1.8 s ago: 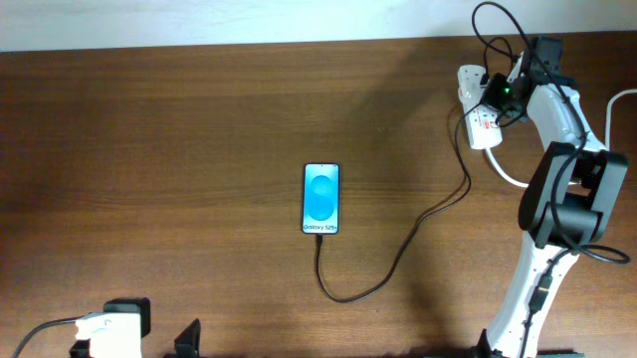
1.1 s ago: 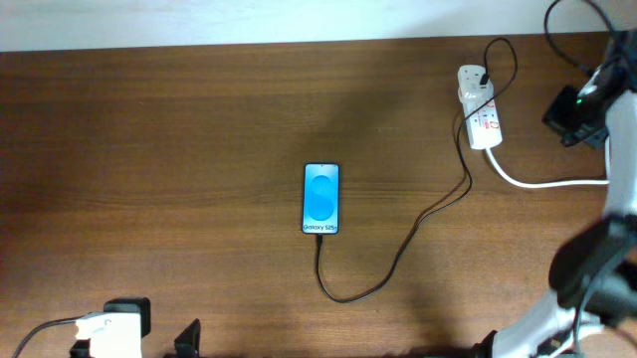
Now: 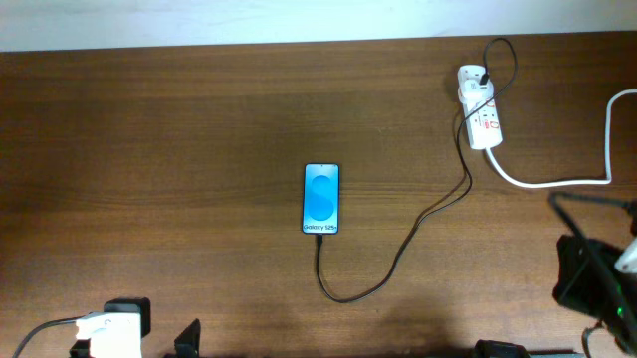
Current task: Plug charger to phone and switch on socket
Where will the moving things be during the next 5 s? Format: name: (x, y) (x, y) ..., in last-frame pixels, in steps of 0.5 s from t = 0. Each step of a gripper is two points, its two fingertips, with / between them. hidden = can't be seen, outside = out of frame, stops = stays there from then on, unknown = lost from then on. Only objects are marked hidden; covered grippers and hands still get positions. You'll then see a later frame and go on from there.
robot's right gripper: (561, 240)/(569, 243) (531, 278)/(547, 283) (504, 335)/(570, 343) (493, 338)/(560, 341) (471, 272)/(531, 259) (450, 223)/(504, 201) (459, 209)/(515, 195) (454, 208)/(504, 198) (452, 210)/(499, 209) (452, 213)/(498, 214) (452, 213)/(498, 214)

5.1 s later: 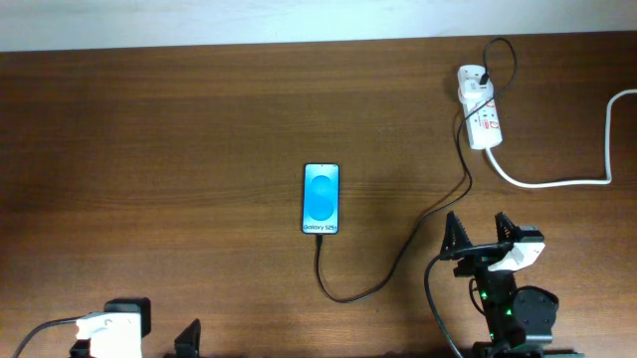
robot's left gripper: (132, 323)/(199, 323) (132, 288)/(199, 289) (161, 246)/(220, 250) (177, 229)/(232, 233) (178, 225)/(233, 231) (171, 223)/(226, 227) stops

